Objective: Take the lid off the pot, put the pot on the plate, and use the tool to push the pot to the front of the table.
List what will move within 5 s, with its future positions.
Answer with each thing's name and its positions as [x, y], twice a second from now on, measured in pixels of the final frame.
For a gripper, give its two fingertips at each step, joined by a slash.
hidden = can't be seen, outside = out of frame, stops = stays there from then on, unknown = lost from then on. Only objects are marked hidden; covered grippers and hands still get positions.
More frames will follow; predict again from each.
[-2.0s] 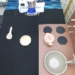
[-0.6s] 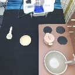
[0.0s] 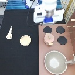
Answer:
pink pot lid: [49, 38] [49, 38] [49, 38] [49, 38] [49, 38] [49, 38] [49, 38] [51, 36] [52, 29] [51, 25] [50, 25]
gripper: [43, 25]/[53, 24] [48, 28]/[57, 27] [46, 33]/[55, 32] [46, 37]/[54, 36] [45, 37]/[53, 37] [46, 37]/[52, 37] [48, 37]/[49, 37] [50, 35]/[51, 35] [51, 28]/[52, 27] [51, 23]/[52, 23] [49, 23]/[50, 23]

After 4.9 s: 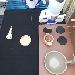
pink pot lid: [50, 24] [49, 26] [48, 29] [48, 28] [48, 28] [48, 29] [48, 29] [48, 29] hidden [48, 29] [48, 29]
gripper: [49, 23]/[50, 23] [48, 24]/[49, 24] [47, 28]/[48, 28] [48, 28]/[48, 28] [48, 27]/[49, 27] [46, 25]/[53, 24] [43, 25]/[52, 25] [41, 29]/[50, 29] [40, 37]/[48, 37] [40, 38]/[48, 38] [40, 39]/[48, 39]

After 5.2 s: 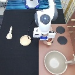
pink pot with cream handles: [48, 39] [48, 39] [47, 38] [45, 37] [43, 35] [36, 35] [30, 35] [24, 36] [20, 38] [22, 39] [25, 40]
gripper: [40, 39]/[47, 39] [42, 39]/[45, 39] [43, 39]/[45, 39] [43, 35]/[44, 35] [38, 34]/[40, 34] [30, 34]/[32, 34] [23, 33]/[25, 33] [18, 34]/[19, 34] [14, 37]/[15, 37] [17, 38]/[19, 38] [21, 38]/[22, 38]

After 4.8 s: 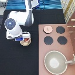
gripper: [21, 38]/[22, 38] [19, 39]/[21, 39] [20, 39]/[21, 39] [20, 39]/[22, 39] [14, 38]/[21, 38] [8, 34]/[17, 35] [3, 33]/[12, 33] outside/[7, 28] outside/[6, 26] [2, 29]/[10, 29] [6, 32]/[13, 32]

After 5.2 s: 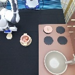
pink pot with cream handles: [25, 40] [25, 40] [25, 40] [25, 40] [25, 40] [25, 40] [25, 40] [25, 40] [25, 40] [25, 41] [23, 45]
round cream plate: [26, 41] [26, 41] [26, 41] [26, 41] [26, 41] [26, 41] [26, 41] [26, 41] [26, 41] [25, 42] [24, 46]
cream slotted spatula: [10, 33] [10, 33] [9, 33] [8, 32] [9, 28] [14, 26] [21, 25] [26, 25] [28, 26] [27, 29] [26, 33]
gripper: [6, 31]/[13, 31] [6, 31]/[13, 31] [9, 31]/[11, 31] [7, 30]/[9, 30] [9, 26]/[11, 26] [14, 24]/[16, 24] [21, 23]/[23, 23] [26, 23]/[28, 22] [28, 24]/[29, 24] [26, 27]/[28, 27] [25, 32]/[27, 32]

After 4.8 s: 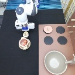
pink pot with cream handles: [24, 43] [23, 47] [21, 52] [21, 53] [21, 53] [21, 53] [21, 53] [21, 54] [24, 56] [27, 57] [27, 57]
round cream plate: [25, 44] [23, 48] [22, 52] [22, 54] [22, 54] [22, 54] [22, 54] [22, 54] [25, 56] [28, 58] [28, 58]
cream slotted spatula: [26, 32] [25, 36] [25, 40] [24, 39] [23, 36] [19, 36] [16, 39] [16, 45] [20, 45] [23, 45] [26, 44]
gripper: [26, 30]/[27, 30] [25, 35]/[26, 35] [24, 39]/[26, 39] [24, 37]/[26, 37] [23, 34]/[25, 34] [20, 33]/[21, 33] [16, 37]/[17, 37] [16, 43]/[18, 43] [22, 46]/[23, 45] [22, 42]/[24, 42] [27, 39]/[29, 39]

